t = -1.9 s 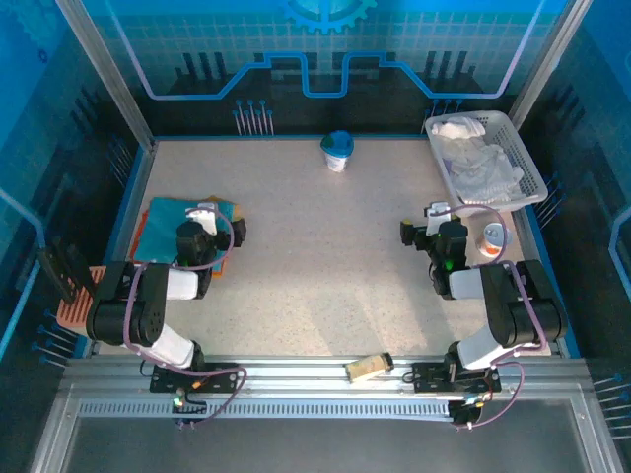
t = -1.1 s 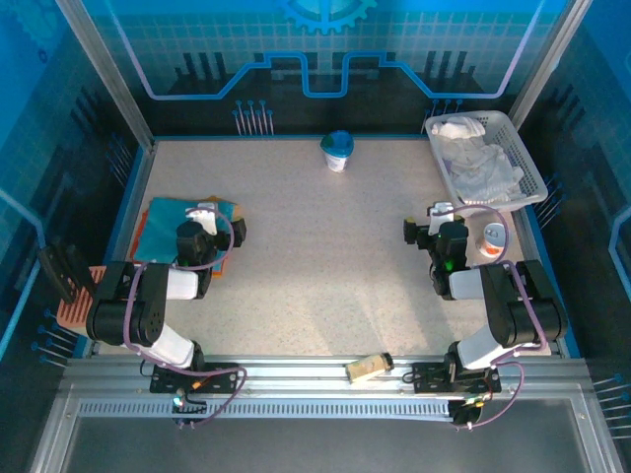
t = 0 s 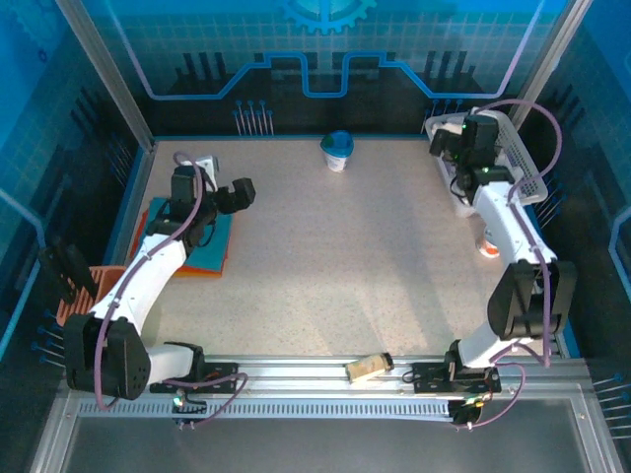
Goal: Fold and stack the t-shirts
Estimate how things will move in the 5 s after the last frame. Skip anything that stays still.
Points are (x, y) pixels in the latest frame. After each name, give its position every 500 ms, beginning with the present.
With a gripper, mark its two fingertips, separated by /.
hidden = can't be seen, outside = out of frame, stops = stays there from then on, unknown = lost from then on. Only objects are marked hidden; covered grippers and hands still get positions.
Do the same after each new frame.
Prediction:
white t-shirt: (477, 163) (477, 163) (477, 163) (477, 163) (477, 164) (474, 168) (472, 171) (452, 176) (429, 182) (401, 203) (358, 259)
white plastic basket: (485, 162) (485, 162) (485, 162) (485, 162) (485, 163) (483, 169) (480, 176) stops
robot's left gripper: (215, 193)/(248, 186) (237, 221)/(266, 218) (247, 228)/(271, 225) (254, 229)/(277, 226) (257, 231)/(279, 228) (258, 232)/(280, 228) (263, 233)/(284, 230) (265, 234)/(287, 231) (267, 232)/(288, 228) (263, 222)/(286, 218) (256, 226)/(280, 220)
robot's right gripper: (444, 139)/(480, 149) (458, 141)/(487, 157) (444, 150)/(474, 162) (466, 168)/(492, 186) (483, 172)/(504, 191) (489, 183)/(489, 184) (482, 174)/(483, 175) (479, 155)/(480, 156) (432, 148)/(434, 148) (374, 195)/(376, 194) (325, 251)/(358, 233)

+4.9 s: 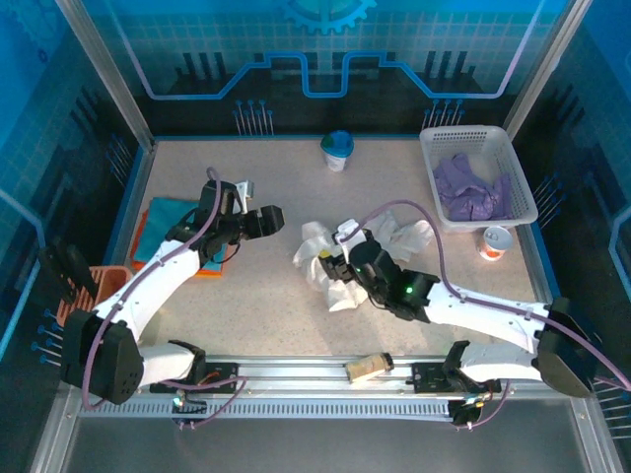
white t-shirt: (359, 258) (353, 260) (353, 260) (353, 260) (353, 260) (353, 260) (353, 260) (351, 259) (348, 255) (334, 244) (325, 235)
white plastic basket: (477, 177) (477, 177) (480, 171) (482, 164) (483, 158) stops
purple t-shirt: (471, 191) (471, 191) (473, 183) (475, 175) (476, 169) stops
robot's left gripper: (256, 223)/(280, 218) (261, 244)/(284, 239) (278, 255)/(295, 254) (291, 246)/(311, 254) (292, 250)/(314, 261) (347, 258)/(363, 279) (364, 258)/(369, 265) (341, 244)/(341, 245) (315, 218)/(316, 218) (281, 215)/(281, 215) (244, 212)/(245, 212)
robot's right gripper: (327, 251)/(352, 235) (399, 232)/(432, 238) (429, 230)/(454, 246) (435, 202)/(458, 218) (426, 192)/(453, 209) (425, 220)/(453, 237) (414, 248)/(441, 262) (388, 263)/(411, 266) (317, 283)/(344, 272) (320, 277)/(321, 276) (410, 225)/(411, 225)

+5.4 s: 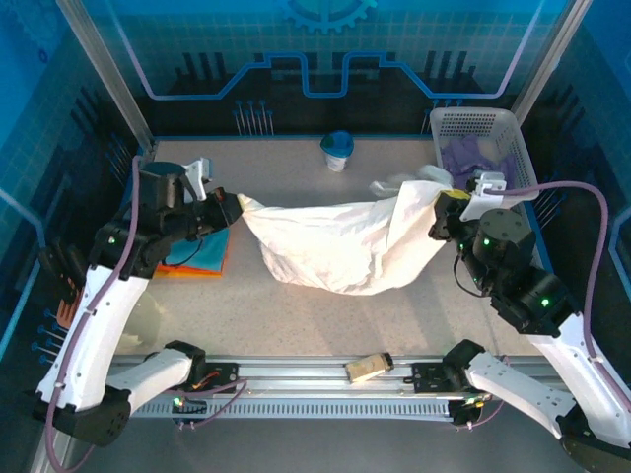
white t-shirt: (345, 238) (365, 258) (365, 265) (365, 265) (365, 265) (365, 265) (361, 262) (355, 256) (338, 253) stops
robot's left gripper: (241, 205)/(241, 205) (257, 203)/(257, 203) (246, 224)/(261, 216) (309, 263)/(320, 260) (319, 273)/(337, 273) (313, 268)/(324, 271) (314, 261)/(314, 261) (284, 183)/(285, 183) (263, 129)/(263, 129) (237, 171)/(262, 174) (246, 242)/(271, 241)
robot's right gripper: (444, 191)/(445, 191) (432, 198)/(433, 198) (407, 212)/(443, 221) (405, 235)/(438, 243) (405, 236)/(438, 245) (399, 234)/(431, 242) (401, 232)/(433, 241) (406, 238)/(438, 248) (409, 247)/(442, 255) (413, 250)/(444, 259) (406, 233)/(432, 243)

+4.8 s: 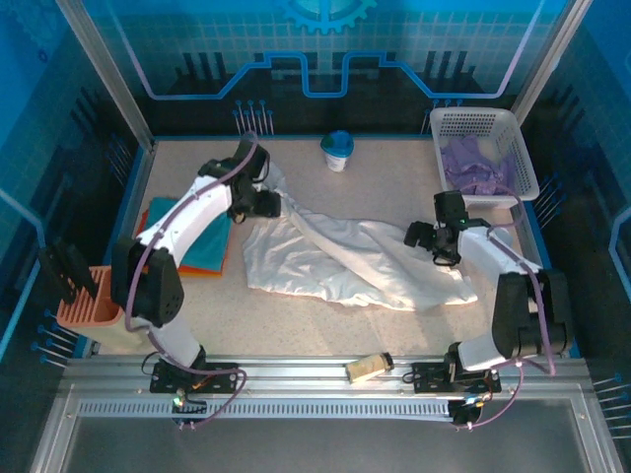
robot's left gripper: (245, 212)/(271, 212) (245, 259)/(267, 256) (248, 260)/(268, 256) (252, 260)/(271, 256) stops
robot's right gripper: (413, 240)/(443, 251) (404, 239)/(421, 245) (409, 239)/(410, 239) (410, 246)/(444, 254) (419, 256)/(434, 261) (385, 266)/(386, 266) (369, 284)/(396, 278) (394, 261)/(419, 269) (393, 267)/(394, 267) (345, 283)/(360, 275) (366, 260)/(389, 256)

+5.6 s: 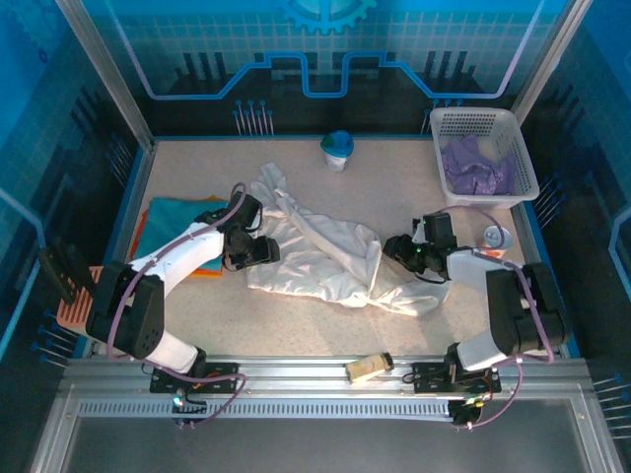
white t-shirt: (333, 258) (333, 258) (333, 258) (340, 250) (347, 235) (348, 228) stops
robot's left gripper: (256, 263)/(274, 259) (255, 264)/(274, 260) (255, 264)/(274, 260) (255, 265)/(273, 261) (249, 268)/(268, 265) (243, 278)/(264, 274) (245, 293)/(268, 287) (260, 288)/(275, 282) (268, 286)/(269, 286) (266, 269)/(267, 269) (262, 263)/(262, 263)
robot's right gripper: (384, 250)/(393, 256) (374, 244)/(379, 249) (377, 249)/(378, 250) (398, 213)/(398, 214) (427, 168)/(427, 168) (436, 153)/(437, 153) (411, 175)/(444, 183) (417, 219)/(443, 228) (433, 268)/(453, 280) (438, 263)/(446, 268) (438, 268)/(438, 268)

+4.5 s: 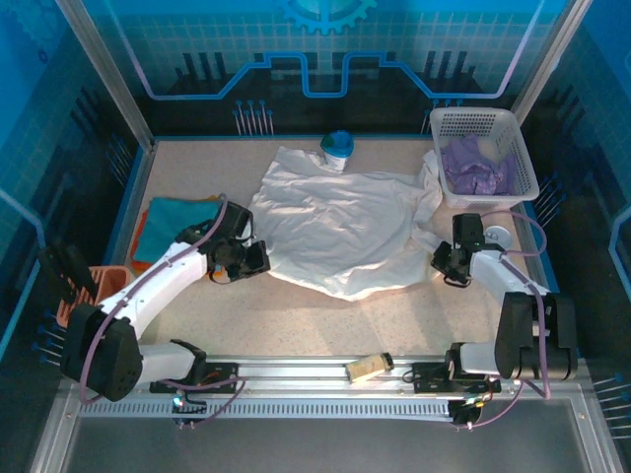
white t-shirt: (345, 225) (348, 223) (350, 220) (349, 216) (350, 217) (350, 217) (347, 219) (341, 230) (336, 240) stops
robot's left gripper: (266, 269)/(267, 269) (262, 264)/(262, 263) (279, 225)/(279, 225) (273, 222)/(290, 218) (266, 262)/(279, 258) (278, 251)/(278, 250) (269, 261)/(269, 260) (249, 302)/(249, 302) (247, 314)/(248, 314) (254, 305)/(254, 305) (256, 303)/(256, 302)
robot's right gripper: (438, 263)/(445, 268) (438, 268)/(438, 268) (434, 246)/(434, 246) (433, 248)/(434, 249) (431, 251)/(433, 252) (433, 253)/(434, 254) (436, 255)/(438, 256) (438, 268)/(441, 270) (419, 275)/(435, 285) (444, 285)/(456, 298) (444, 285)/(453, 301)

